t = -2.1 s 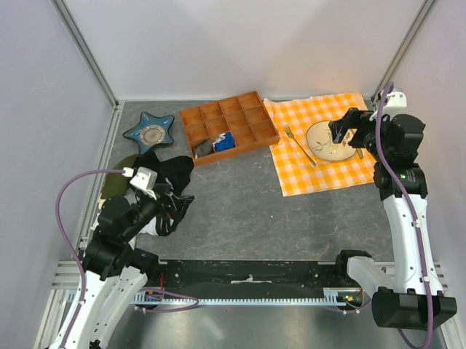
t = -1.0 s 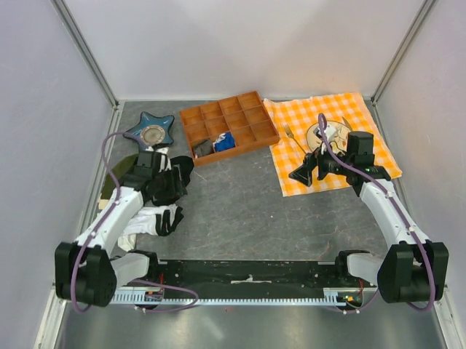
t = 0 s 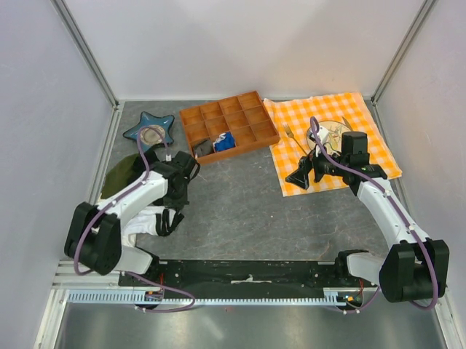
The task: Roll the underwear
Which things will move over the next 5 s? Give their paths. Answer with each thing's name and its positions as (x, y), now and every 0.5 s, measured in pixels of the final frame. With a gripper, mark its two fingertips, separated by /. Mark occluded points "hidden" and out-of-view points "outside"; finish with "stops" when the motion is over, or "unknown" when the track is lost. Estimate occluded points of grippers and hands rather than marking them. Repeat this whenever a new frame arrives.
white underwear with black trim: (151, 220) (238, 202) (265, 207) (242, 212) (242, 212) (241, 212) (238, 206) (235, 202) (244, 206) (252, 209) (256, 213)
robot's left gripper: (178, 209)/(178, 209) (246, 179)/(246, 179) (227, 189)/(227, 189) (201, 190)/(211, 189) (186, 177)/(198, 180) (183, 180)/(195, 183) (181, 179)/(193, 182) (180, 179)/(192, 182) (180, 179)/(192, 182) (184, 180)/(198, 184) (214, 185)/(226, 188)
robot's right gripper: (286, 178)/(298, 164) (286, 180)/(297, 164) (286, 183)/(297, 167) (272, 223)/(269, 200) (265, 228)/(261, 212) (260, 216)/(260, 216) (241, 167)/(242, 162) (252, 196)/(249, 181) (270, 226)/(266, 219) (289, 242)/(287, 238) (278, 181)/(281, 170)

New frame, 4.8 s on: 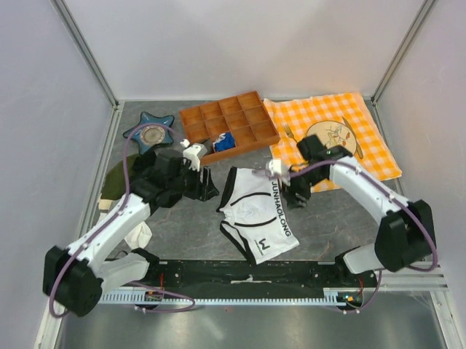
white underwear with black trim: (256, 213) (256, 213) (256, 213) (256, 213) (256, 213) (256, 212) (252, 188) (253, 189) (257, 196) (260, 199) (262, 202)
robot's left gripper: (206, 188)/(218, 192) (221, 176)/(231, 179) (224, 175)/(234, 178) (228, 167)/(238, 168) (229, 168)/(237, 169) (232, 169)/(232, 169) (226, 144)/(226, 144) (227, 163)/(227, 163) (239, 189)/(239, 189) (245, 202)/(245, 202) (246, 211)/(246, 211)
robot's right gripper: (286, 209)/(286, 195) (269, 171)/(274, 164) (269, 173)/(270, 171) (267, 172)/(267, 172) (266, 172)/(266, 172) (266, 172)/(266, 172) (261, 143)/(261, 143) (266, 164)/(266, 164) (272, 179)/(272, 179) (277, 188)/(277, 188) (281, 199)/(281, 199)

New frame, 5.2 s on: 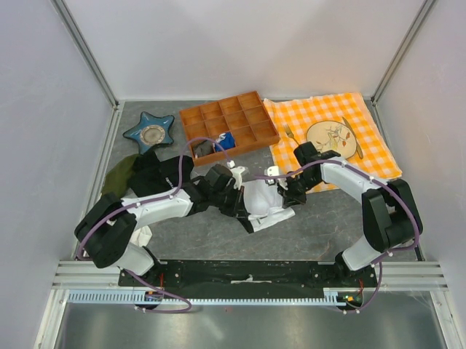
robot's left gripper: (247, 215)/(247, 215) (240, 223)/(247, 225) (242, 191)/(245, 191) (228, 195)/(230, 195) (216, 170)/(230, 173) (235, 215)/(241, 233) (245, 221)/(249, 240) (253, 222)/(256, 238) (257, 234)/(258, 237) (257, 245)/(257, 245) (249, 223)/(249, 223)
robot's right gripper: (283, 206)/(283, 206) (288, 220)/(286, 212) (269, 186)/(269, 185) (270, 185)/(271, 184) (272, 182)/(273, 172) (287, 221)/(278, 205) (285, 220)/(281, 211) (284, 219)/(283, 216) (285, 222)/(284, 220) (289, 231)/(288, 230) (279, 214)/(278, 214)

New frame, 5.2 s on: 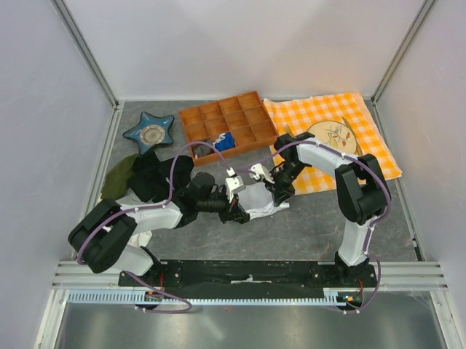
white underwear with black trim: (258, 202) (256, 197) (252, 194) (251, 190) (251, 187) (251, 186) (251, 186) (251, 197) stops
robot's left gripper: (247, 215)/(247, 215) (242, 206)/(242, 206) (236, 197)/(236, 197) (231, 189)/(232, 190) (222, 173)/(227, 175) (245, 195)/(250, 197) (238, 191)/(243, 192) (231, 189)/(238, 191) (216, 182)/(232, 191) (223, 209)/(235, 219) (233, 238)/(240, 255)
robot's right gripper: (275, 205)/(275, 204) (272, 198)/(272, 197) (265, 188)/(265, 187) (262, 180)/(263, 175) (265, 165)/(269, 157) (262, 179)/(264, 165) (263, 184)/(263, 181) (261, 214)/(266, 210) (279, 207)/(270, 184) (273, 230)/(260, 216) (268, 224)/(264, 219)

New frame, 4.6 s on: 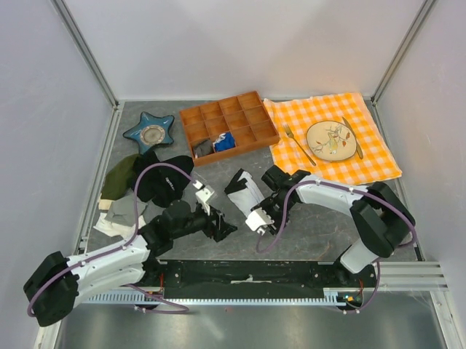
white underwear with black trim: (251, 200) (251, 200) (259, 213) (262, 218) (263, 218) (264, 218) (264, 218) (265, 217) (263, 215) stops
robot's left gripper: (225, 215)/(236, 226) (236, 242)/(242, 260) (246, 249)/(252, 270) (247, 245)/(254, 266) (251, 242)/(257, 263) (260, 229)/(266, 245) (267, 239)/(267, 239) (264, 237)/(264, 237) (262, 234)/(262, 234) (262, 233)/(262, 233) (255, 230)/(258, 230)
robot's right gripper: (273, 229)/(261, 216) (267, 223)/(263, 218) (270, 236)/(267, 232) (272, 242)/(271, 240) (272, 241)/(272, 239) (273, 241)/(272, 240) (274, 241)/(273, 239) (279, 222)/(276, 214) (281, 232)/(273, 218) (276, 237)/(267, 224) (270, 233)/(266, 227)

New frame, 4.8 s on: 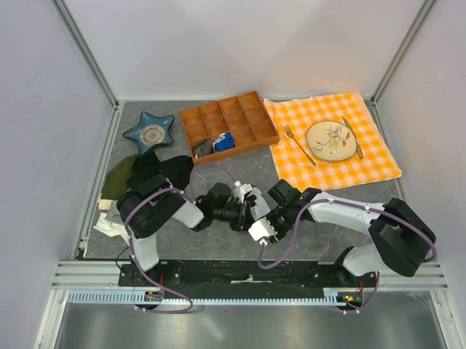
white underwear with black trim: (261, 214) (259, 214) (261, 217) (263, 220) (263, 219) (263, 217) (271, 215) (272, 210) (269, 208) (268, 215) (267, 221)
robot's left gripper: (260, 232)/(261, 232) (240, 218)/(247, 221) (237, 232)/(242, 244) (257, 235)/(261, 252) (262, 228)/(266, 245) (265, 237)/(265, 237) (269, 231)/(269, 231) (274, 228)/(274, 228) (261, 223)/(267, 226) (248, 240)/(251, 257) (265, 228)/(267, 249)
robot's right gripper: (272, 235)/(266, 226) (267, 232)/(265, 229) (268, 236)/(266, 234) (269, 240)/(268, 238) (269, 240)/(268, 238) (272, 233)/(270, 229) (288, 218)/(284, 204) (283, 234)/(275, 218) (277, 225)/(275, 222) (274, 230)/(272, 227) (276, 235)/(274, 233)

